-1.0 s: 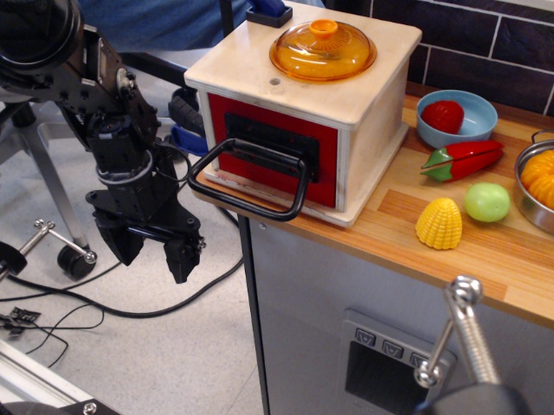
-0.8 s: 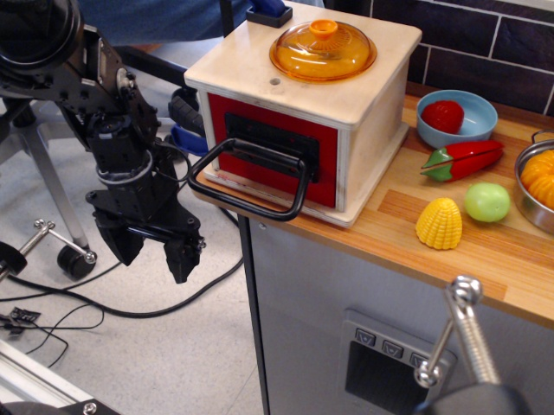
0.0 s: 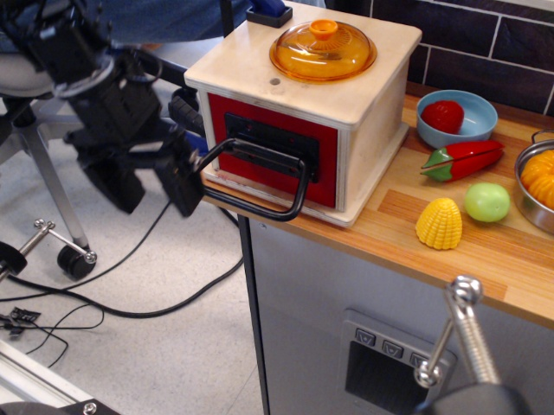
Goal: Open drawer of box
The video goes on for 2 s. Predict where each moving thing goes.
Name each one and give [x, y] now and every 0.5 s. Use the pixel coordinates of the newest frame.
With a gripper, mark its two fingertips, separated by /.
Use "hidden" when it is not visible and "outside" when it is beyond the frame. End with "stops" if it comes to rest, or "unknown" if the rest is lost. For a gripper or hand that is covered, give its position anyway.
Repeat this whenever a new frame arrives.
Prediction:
black robot gripper: [129, 212]/[188, 215] [169, 184]/[232, 188] [205, 172]/[270, 185] [211, 187]/[277, 202] [214, 198]/[276, 216]

